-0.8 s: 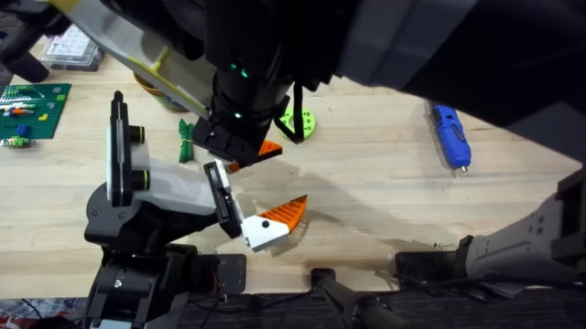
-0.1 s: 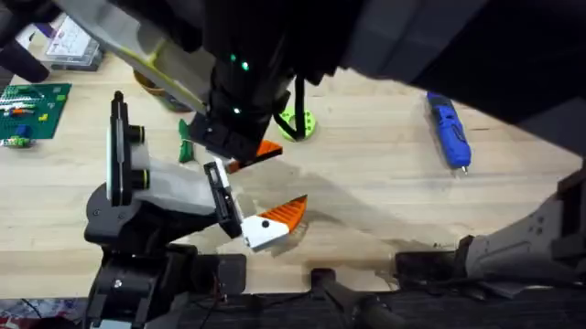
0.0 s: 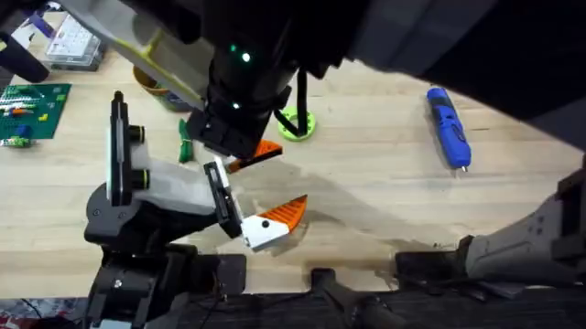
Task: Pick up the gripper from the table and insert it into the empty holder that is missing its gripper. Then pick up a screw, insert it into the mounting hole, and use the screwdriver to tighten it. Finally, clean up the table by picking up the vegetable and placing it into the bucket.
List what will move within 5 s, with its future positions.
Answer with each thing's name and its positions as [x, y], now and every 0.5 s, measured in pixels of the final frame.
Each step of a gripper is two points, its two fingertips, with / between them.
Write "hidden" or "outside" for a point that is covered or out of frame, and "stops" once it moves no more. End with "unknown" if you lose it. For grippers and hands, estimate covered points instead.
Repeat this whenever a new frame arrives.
right gripper: [225, 154]/[232, 158] [228, 154]/[234, 158] [227, 154]/[234, 158] [227, 156]/[233, 159] [229, 158]/[236, 162] [231, 159]/[237, 162] [231, 160]/[237, 164] [229, 159]/[236, 163] [228, 161]/[234, 164] [227, 165]/[234, 169] [226, 170]/[233, 174]

